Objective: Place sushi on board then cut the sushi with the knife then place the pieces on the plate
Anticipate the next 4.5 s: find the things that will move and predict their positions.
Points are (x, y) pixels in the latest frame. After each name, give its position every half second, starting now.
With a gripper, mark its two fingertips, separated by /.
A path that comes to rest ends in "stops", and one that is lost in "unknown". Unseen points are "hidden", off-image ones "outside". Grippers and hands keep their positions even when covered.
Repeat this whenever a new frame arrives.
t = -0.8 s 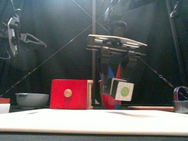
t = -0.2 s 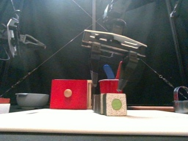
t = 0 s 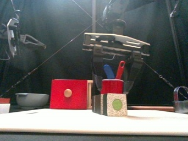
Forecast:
red plastic knife: (117, 84) (117, 84) (117, 84) (117, 84) (117, 84) (117, 84) (117, 75) (112, 57) (103, 45) (95, 45)
left gripper: (46, 48)/(45, 47) (46, 47)/(45, 46) (48, 39)/(47, 39) (50, 35)/(49, 35) (50, 36)/(49, 35) (50, 36)/(49, 36) (50, 37)/(49, 36) (52, 38)/(52, 37) (61, 42)/(60, 36) (69, 47)/(68, 34)
right gripper: (100, 91)/(126, 94) (93, 69)/(113, 74) (126, 68)/(135, 69) (138, 68)/(141, 68) (123, 70)/(126, 70) (119, 70)/(121, 71) (118, 62)/(120, 62) (119, 43)/(120, 44) (116, 31)/(117, 33) (111, 33)/(112, 35)

